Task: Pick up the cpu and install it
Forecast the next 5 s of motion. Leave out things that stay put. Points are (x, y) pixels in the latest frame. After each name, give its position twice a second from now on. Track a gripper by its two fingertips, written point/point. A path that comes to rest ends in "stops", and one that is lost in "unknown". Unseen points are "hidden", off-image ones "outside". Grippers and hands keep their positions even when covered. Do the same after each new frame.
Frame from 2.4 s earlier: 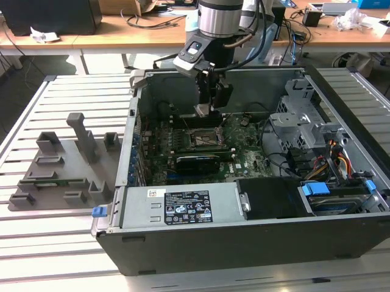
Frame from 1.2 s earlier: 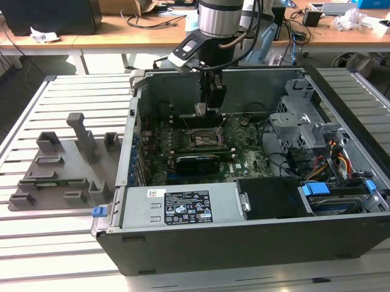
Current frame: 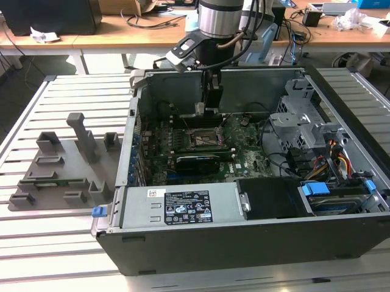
square silver CPU: (205, 109) (205, 110) (205, 111) (205, 112) (205, 113) (205, 114) (205, 115) (206, 118) (207, 121) (207, 124) (207, 129)
gripper: (208, 120)/(206, 108) (208, 121)/(206, 109) (208, 122)/(206, 110) (208, 123)/(206, 111) (208, 124)/(206, 112) (208, 124)/(206, 113) (207, 127)/(205, 115) (208, 130)/(205, 118) (210, 131)/(207, 118) (210, 135)/(207, 123) (210, 139)/(207, 127)

